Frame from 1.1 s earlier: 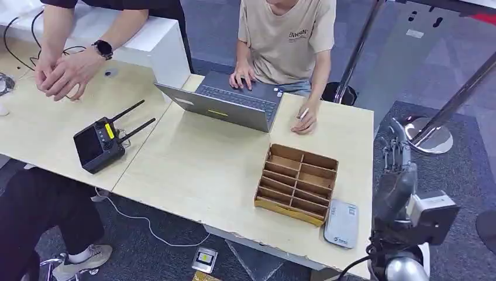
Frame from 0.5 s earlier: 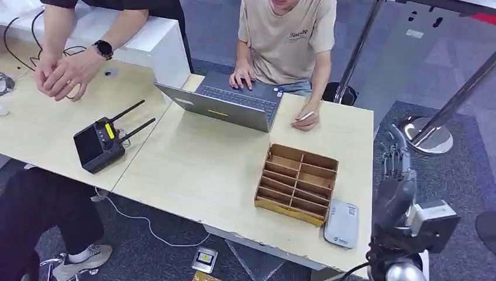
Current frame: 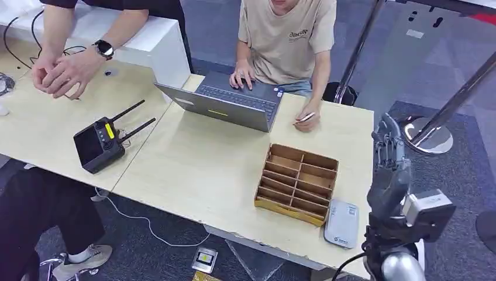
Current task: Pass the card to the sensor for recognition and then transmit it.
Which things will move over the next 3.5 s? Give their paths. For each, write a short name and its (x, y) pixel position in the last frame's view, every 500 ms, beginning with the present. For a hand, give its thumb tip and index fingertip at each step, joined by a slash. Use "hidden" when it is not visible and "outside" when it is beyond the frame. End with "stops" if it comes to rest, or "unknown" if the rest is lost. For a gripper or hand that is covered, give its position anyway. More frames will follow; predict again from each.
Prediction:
small white pen-like stick: (306, 117) (307, 119) (309, 101) (314, 116) stops
right robot hand: (405, 167)/(385, 115) (392, 165)/(370, 113) (380, 171)/(346, 117) (335, 172)/(349, 118) (414, 181)/(436, 150) (462, 187)/(488, 169) outside outside
right hand of person in beige shirt: (297, 119)/(294, 124) (298, 120)/(294, 125) (301, 104)/(295, 110) (307, 121)/(302, 127) stops

